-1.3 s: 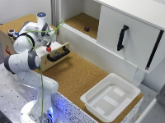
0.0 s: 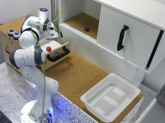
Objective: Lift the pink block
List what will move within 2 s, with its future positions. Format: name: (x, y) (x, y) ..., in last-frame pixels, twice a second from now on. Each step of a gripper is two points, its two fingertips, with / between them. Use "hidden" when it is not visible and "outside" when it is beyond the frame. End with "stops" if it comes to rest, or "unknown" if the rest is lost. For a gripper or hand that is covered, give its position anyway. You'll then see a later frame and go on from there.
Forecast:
gripper: (49, 39)/(39, 40) (51, 41)/(44, 43) (53, 42)/(46, 45) (54, 42)/(47, 45) (54, 43)/(47, 47)

